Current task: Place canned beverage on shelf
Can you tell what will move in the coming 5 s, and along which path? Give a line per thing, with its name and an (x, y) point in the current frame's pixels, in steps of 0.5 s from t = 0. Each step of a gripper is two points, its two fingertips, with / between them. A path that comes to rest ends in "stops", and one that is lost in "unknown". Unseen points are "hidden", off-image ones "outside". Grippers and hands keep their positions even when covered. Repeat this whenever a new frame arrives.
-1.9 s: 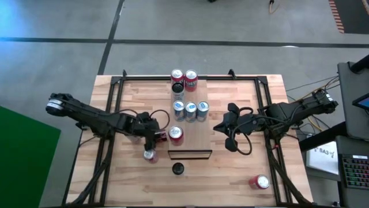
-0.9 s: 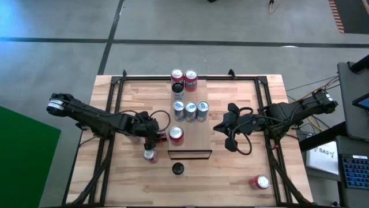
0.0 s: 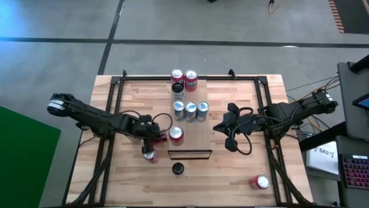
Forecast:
robot's left gripper: (155, 137)/(155, 137) (153, 134)/(153, 134) (152, 131)/(152, 131) (153, 129)/(154, 133) (153, 126)/(155, 134) (154, 128)/(155, 137) (154, 129)/(156, 137) (154, 129)/(156, 137) (154, 129)/(156, 139) (154, 126)/(156, 137) (147, 128)/(149, 139)
robot's right gripper: (213, 129)/(213, 129) (213, 129)/(213, 129) (213, 129)/(213, 129) (213, 129)/(213, 129) (213, 129)/(213, 129) (213, 129)/(213, 129) (213, 130)/(213, 130) (214, 133)/(214, 133) (214, 133)/(214, 133) (213, 133)/(213, 133) (218, 145)/(218, 144)

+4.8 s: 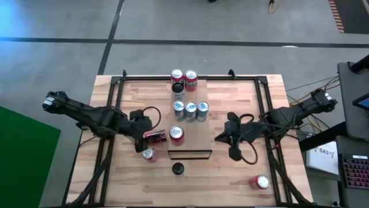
white can with black top: (133, 135) hidden (133, 135) (133, 135) (133, 135) hidden hidden (133, 135) (133, 132) (137, 132) (143, 152)
robot's left gripper: (152, 128)/(153, 139) (146, 131)/(148, 141) (135, 127)/(140, 137) (123, 125)/(131, 133) (122, 127)/(129, 134) (124, 127)/(131, 135) (126, 128)/(132, 135) (127, 128)/(133, 134) (126, 125)/(132, 132) (130, 121)/(133, 130) (138, 145)/(135, 157)
robot's right gripper: (215, 140)/(215, 140) (223, 155)/(223, 155) (222, 162)/(222, 162) (222, 162)/(222, 162) (222, 162)/(222, 162) (222, 162)/(222, 162) (221, 161)/(221, 161) (221, 160)/(221, 160) (220, 159)/(220, 159) (220, 159)/(220, 159) (218, 161)/(218, 161)

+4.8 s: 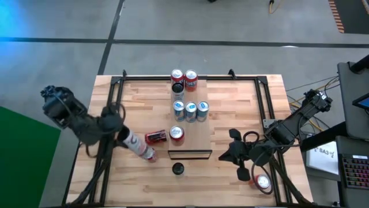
white can with black top: (135, 143) (153, 167) (162, 177) (165, 179) (166, 180) (169, 179) (174, 174) (176, 171) (185, 158) (200, 134) (215, 107)
robot's left gripper: (130, 130)/(129, 142) (151, 156)/(147, 169) (160, 166)/(155, 179) (164, 170)/(158, 182) (166, 170)/(160, 183) (167, 170)/(161, 182) (171, 166)/(166, 178) (173, 162)/(168, 175) (168, 144)/(163, 161) (165, 139)/(161, 153) (165, 121)/(163, 135)
robot's right gripper: (219, 159)/(219, 159) (212, 165)/(212, 165) (196, 175)/(196, 175) (185, 178)/(184, 176) (182, 189)/(177, 171) (177, 185)/(173, 165) (174, 185)/(169, 166) (173, 182)/(170, 170) (183, 168)/(181, 155) (198, 146)/(198, 134) (210, 118)/(212, 107)

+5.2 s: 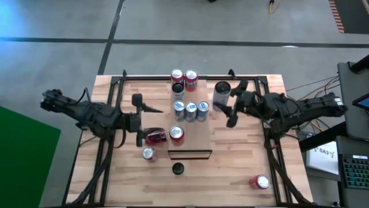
white can with black top: (221, 96) (218, 92) (216, 87) (213, 86) (209, 87) (207, 88) (206, 90) stops
robot's left gripper: (163, 113)/(163, 127) (160, 104)/(162, 118) (159, 100)/(162, 114) (162, 95)/(165, 108) stops
robot's right gripper: (213, 102)/(216, 92) (213, 86)/(216, 77) (213, 88)/(214, 79) (205, 89)/(207, 80) (203, 90)/(204, 82) (202, 91)/(203, 83) (201, 94)/(202, 85) stops

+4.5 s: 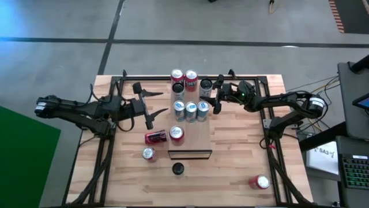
robot's left gripper: (164, 94)/(168, 107) (164, 93)/(168, 106) (164, 93)/(168, 106) (164, 93)/(168, 106) (164, 93)/(168, 106) (164, 93)/(168, 106) (164, 93)/(168, 106) (164, 90)/(168, 103) (164, 83)/(168, 96) stops
robot's right gripper: (200, 95)/(201, 86) (200, 94)/(201, 86) (199, 96)/(200, 87) (198, 96)/(200, 87) (199, 96)/(201, 85) (201, 93)/(203, 81) (199, 90)/(201, 78) (202, 84)/(204, 71) (207, 75)/(213, 65) (219, 77)/(224, 72) (219, 89)/(219, 89)

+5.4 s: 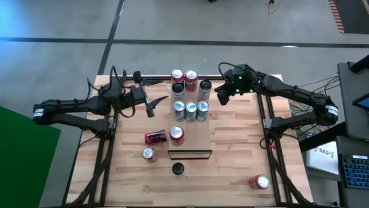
white can with black top: (204, 92) (203, 92) (201, 92) (200, 92) (200, 92) (200, 92) (199, 93) (198, 93) (196, 93) stops
robot's right gripper: (215, 90)/(215, 90) (211, 91)/(211, 91) (208, 93)/(208, 93) (207, 92)/(207, 92) (208, 93)/(208, 93) (208, 91)/(208, 91) (206, 91)/(206, 91) (205, 90)/(205, 90) (202, 92)/(202, 92) stops

